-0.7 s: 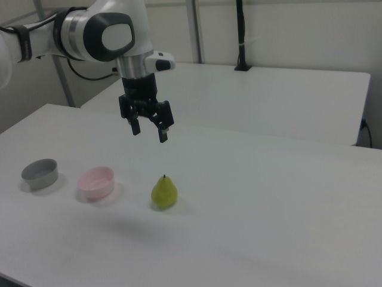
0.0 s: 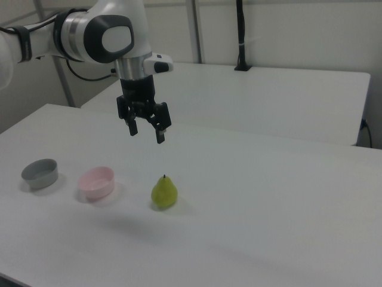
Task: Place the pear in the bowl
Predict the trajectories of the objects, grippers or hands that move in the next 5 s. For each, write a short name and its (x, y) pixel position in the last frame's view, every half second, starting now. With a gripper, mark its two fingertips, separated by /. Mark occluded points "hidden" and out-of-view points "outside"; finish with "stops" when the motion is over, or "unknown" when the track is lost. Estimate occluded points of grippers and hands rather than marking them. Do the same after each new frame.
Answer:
green pear: (164, 193) (164, 193) (164, 193) (164, 191) (164, 188) (165, 185) (140, 163) (110, 138) (89, 152) (92, 165) (94, 176)
gripper: (161, 142)/(136, 135) (163, 141)/(138, 134) (167, 141)/(142, 134) (172, 168)/(146, 161) (174, 192)/(149, 188) (176, 196)/(155, 194) (175, 151)/(153, 149) (122, 141)/(102, 141) (101, 155)/(81, 155) (104, 171)/(86, 172) (107, 171)/(84, 172)

